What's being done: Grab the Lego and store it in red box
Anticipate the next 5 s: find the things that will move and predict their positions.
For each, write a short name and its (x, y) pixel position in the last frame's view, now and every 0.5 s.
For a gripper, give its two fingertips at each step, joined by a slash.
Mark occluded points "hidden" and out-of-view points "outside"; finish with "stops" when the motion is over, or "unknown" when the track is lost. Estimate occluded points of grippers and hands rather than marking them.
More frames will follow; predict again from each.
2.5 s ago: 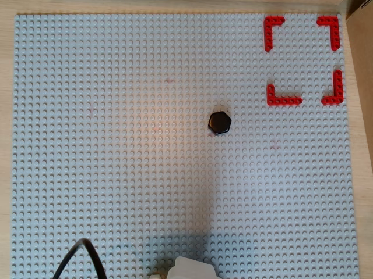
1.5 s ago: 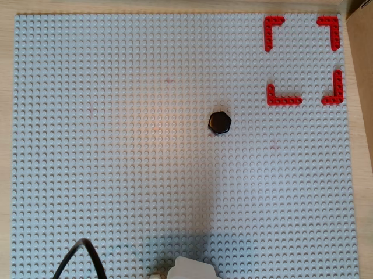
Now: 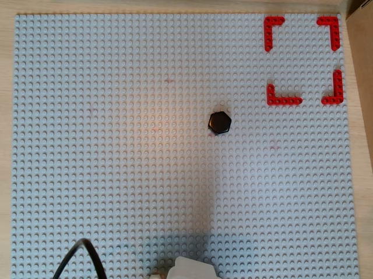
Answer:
white robot gripper: outside outside outside outside (174, 185)/(186, 185) (176, 131)/(199, 129) (185, 129)/(213, 127) (193, 126)/(227, 126) (200, 125)/(232, 125) (204, 125)/(232, 125) (208, 124)/(232, 124)

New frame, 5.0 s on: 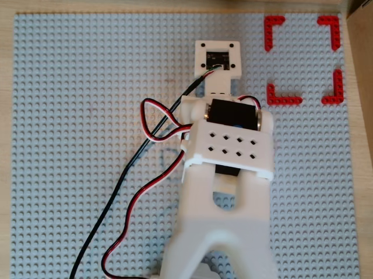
white robot gripper: (208, 124)/(232, 124) (211, 120)/(234, 121) (226, 107)/(250, 109) (250, 87)/(273, 91) (273, 68)/(297, 74) (287, 65)/(311, 73) (293, 72)/(318, 82) (260, 93)/(287, 102) (215, 141)/(241, 147) (176, 255)/(189, 260) outside

